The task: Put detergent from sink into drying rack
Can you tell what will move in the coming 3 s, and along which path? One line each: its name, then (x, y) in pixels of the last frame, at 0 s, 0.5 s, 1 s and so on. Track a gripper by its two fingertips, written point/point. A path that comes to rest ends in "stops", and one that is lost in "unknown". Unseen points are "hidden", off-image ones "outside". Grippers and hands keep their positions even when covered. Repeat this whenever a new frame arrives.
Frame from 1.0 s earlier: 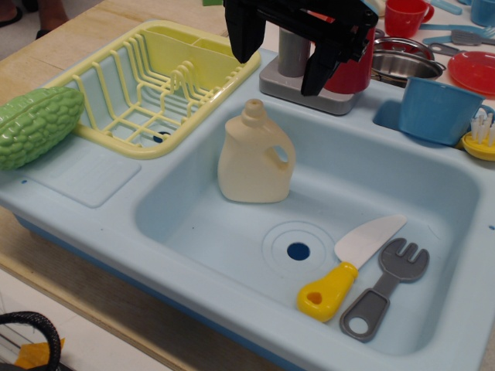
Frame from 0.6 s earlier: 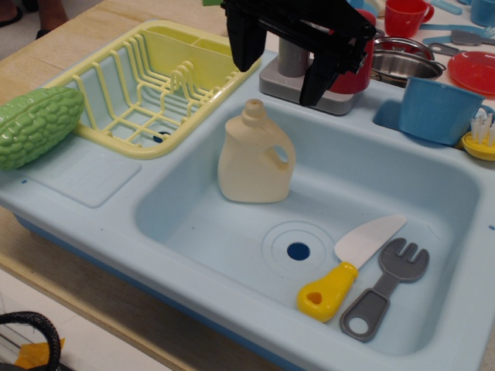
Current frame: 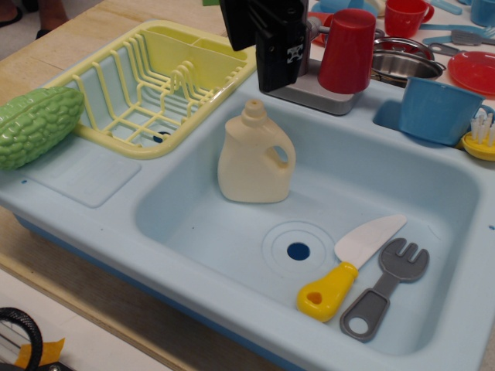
cream detergent bottle: (256, 158) (256, 158) (256, 158) (262, 160) (260, 127) (216, 75) (171, 53)
black robot gripper: (243, 48)/(277, 87) (244, 92)/(278, 129) (237, 117)/(267, 153) (246, 132)/(273, 156) (244, 98)/(274, 119) (202, 40)/(233, 61) (154, 22)/(184, 43)

